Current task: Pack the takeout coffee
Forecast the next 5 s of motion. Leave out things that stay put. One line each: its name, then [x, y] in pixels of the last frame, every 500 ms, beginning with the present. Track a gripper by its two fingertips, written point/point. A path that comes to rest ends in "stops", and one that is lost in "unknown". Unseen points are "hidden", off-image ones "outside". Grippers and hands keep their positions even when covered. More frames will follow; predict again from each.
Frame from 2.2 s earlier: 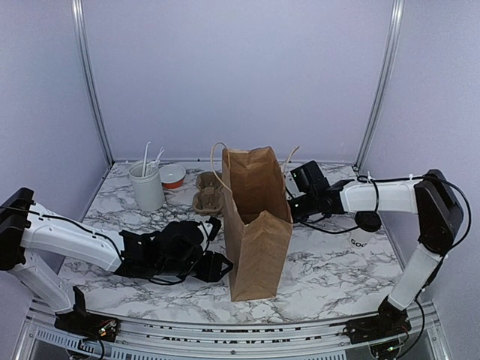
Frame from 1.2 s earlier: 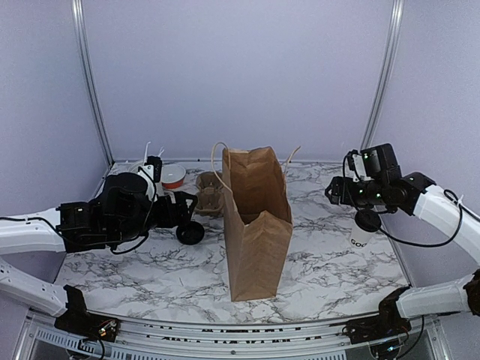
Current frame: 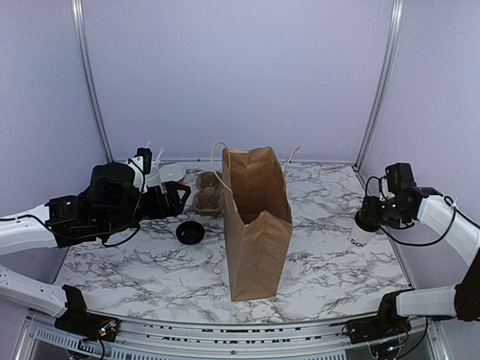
white coffee cup with black lid: [364, 229] [364, 229] [364, 229] [363, 228] [361, 220] [359, 200] [350, 141] [306, 104] [277, 119] [257, 156] [249, 165]
robot's left gripper: [160, 194]/[189, 190] [161, 195]/[189, 190] [162, 195]/[190, 190] [162, 196]/[190, 190] [162, 196]/[190, 191] [163, 197]/[191, 192] [167, 202]/[195, 197] [170, 206]/[198, 201] [169, 210]/[197, 205] stops
robot's right gripper: [361, 213]/[383, 219] [360, 213]/[380, 219] [360, 214]/[380, 219] [358, 215]/[378, 219] [357, 214]/[376, 218] [356, 188]/[375, 193] [357, 126]/[375, 132] [312, 90]/[329, 94] [269, 106]/[291, 104] [254, 142]/[278, 139] [243, 162]/[266, 157]

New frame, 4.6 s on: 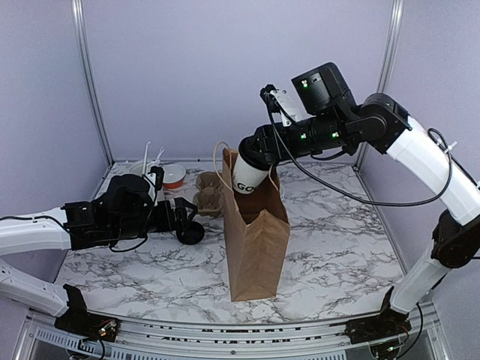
brown paper bag: [255, 222] [255, 222] [256, 222] [256, 222] [256, 223] [256, 223] [260, 224] [265, 224] [268, 224] [271, 223] [272, 222]
white coffee cup with black lid: [252, 165] [248, 166] [246, 164] [245, 164] [246, 185] [248, 209] [257, 218] [269, 227] hidden hidden hidden
robot's left gripper: [169, 213]/[196, 209] [170, 211]/[197, 208] [172, 212]/[199, 211] [176, 213]/[201, 212] [177, 214]/[203, 214] [178, 207]/[204, 206] [179, 208]/[203, 206] [199, 264]/[220, 270] [223, 274]/[242, 282] stops
robot's right gripper: [248, 151]/[272, 147] [240, 154]/[264, 149] [240, 148]/[265, 144] [239, 147]/[263, 143] [235, 183]/[259, 177] [235, 193]/[260, 188] [238, 214]/[262, 208] [250, 205]/[272, 199] [255, 211]/[277, 204] [266, 233]/[287, 225] [266, 241]/[287, 233]

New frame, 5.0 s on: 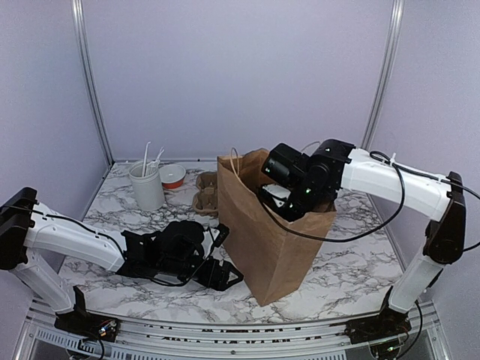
robot's left gripper: [222, 271]/[242, 279] [222, 271]/[242, 278] [222, 271]/[242, 278] [221, 270]/[242, 277] [221, 269]/[242, 276] [223, 265]/[244, 272] [224, 263]/[245, 271] [223, 262]/[244, 270] [222, 258]/[243, 266] [220, 242]/[242, 248] [207, 220]/[231, 224]
robot's right gripper: [266, 241]/[287, 233] [267, 250]/[288, 242] [265, 252]/[285, 244] [263, 253]/[284, 244] [263, 252]/[284, 243] [265, 251]/[287, 241] [261, 243]/[287, 232] [258, 233]/[286, 222] [255, 212]/[284, 201] [258, 184]/[288, 175] [269, 118]/[303, 117]

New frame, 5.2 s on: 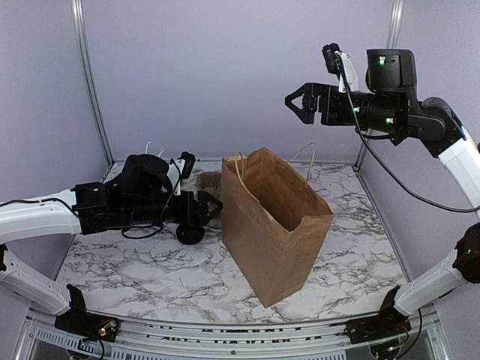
white wrapped straw: [144, 169] hidden [144, 169] [144, 169] [143, 169] [143, 168] [142, 164] [136, 153] [130, 143] [154, 130] [196, 115]
robot's left gripper: [196, 204]/[221, 206] [142, 155]/[171, 145] [123, 148]/[150, 137] [128, 151]/[153, 144] [136, 150]/[151, 148] [143, 148]/[147, 148] [144, 143]/[144, 143] [136, 129]/[136, 129] [130, 111]/[130, 111] [130, 89]/[130, 89] [159, 55]/[159, 55]
robot's right gripper: [287, 100]/[320, 103] [317, 130]/[342, 137] [322, 141]/[343, 150] [327, 142]/[347, 152] [329, 142]/[347, 153] [329, 142]/[347, 153] [329, 142]/[347, 153] [328, 144]/[346, 155] [326, 146]/[344, 157] stops

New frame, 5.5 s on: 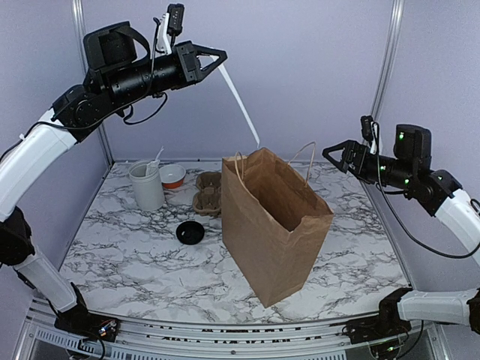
white wrapped straw: [239, 101] [252, 124] [252, 150] [249, 166] hidden hidden hidden hidden hidden hidden hidden
robot's left gripper: [225, 55]/[225, 55] [248, 83]/[248, 83] [253, 108]/[253, 108] [251, 125]/[255, 126] [248, 124]/[256, 125] [218, 127]/[234, 128] [173, 150]/[203, 149] [140, 181]/[168, 175] [122, 204]/[148, 193] [102, 209]/[129, 199] [85, 214]/[111, 207]
robot's right gripper: [324, 152]/[342, 162] [324, 153]/[342, 164] [324, 155]/[342, 165] [323, 157]/[341, 167] [323, 157]/[341, 168] [323, 159]/[343, 170] [332, 164]/[354, 175] [334, 182]/[359, 190] [357, 190]/[382, 198] [365, 203]/[390, 211] [352, 200]/[378, 202]

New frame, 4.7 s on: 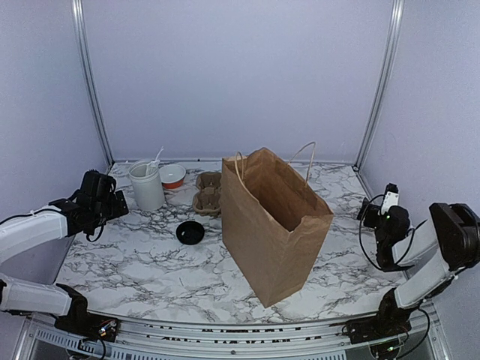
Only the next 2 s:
robot's left gripper: [94, 210]/[120, 201] [81, 209]/[106, 200] [82, 205]/[108, 197] [87, 203]/[112, 198] [88, 202]/[113, 196]
robot's right gripper: [364, 199]/[389, 205] [353, 198]/[379, 200] stops

